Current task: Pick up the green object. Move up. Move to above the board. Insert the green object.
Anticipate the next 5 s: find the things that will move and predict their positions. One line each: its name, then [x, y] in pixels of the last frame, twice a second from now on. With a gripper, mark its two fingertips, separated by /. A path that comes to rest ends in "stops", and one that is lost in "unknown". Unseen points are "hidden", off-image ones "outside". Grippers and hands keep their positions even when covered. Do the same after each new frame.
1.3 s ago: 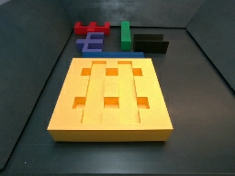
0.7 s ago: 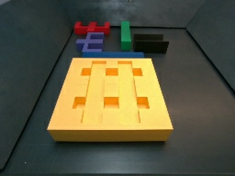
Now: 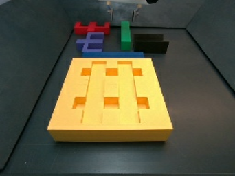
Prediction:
green rectangular block: [126, 35] [126, 35] [125, 35] [124, 35] [125, 35] [125, 35] [125, 29] [126, 19] hidden hidden hidden
robot gripper: [112, 21]/[133, 22] [114, 28]/[134, 29] [117, 32]/[133, 33] [119, 32]/[129, 33] [120, 32]/[130, 33] [120, 32]/[130, 32] [120, 26]/[130, 26] [121, 17]/[131, 17] outside outside outside

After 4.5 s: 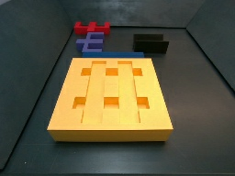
green rectangular block: hidden hidden hidden hidden hidden [97, 24] [98, 44] [98, 63] [97, 77] [95, 84] [94, 86]
robot gripper: outside outside outside outside outside [88, 19]/[114, 19] [88, 39]/[112, 39] [89, 59]/[110, 59] [89, 72]/[108, 72] [87, 78]/[107, 79] [86, 80]/[105, 80]

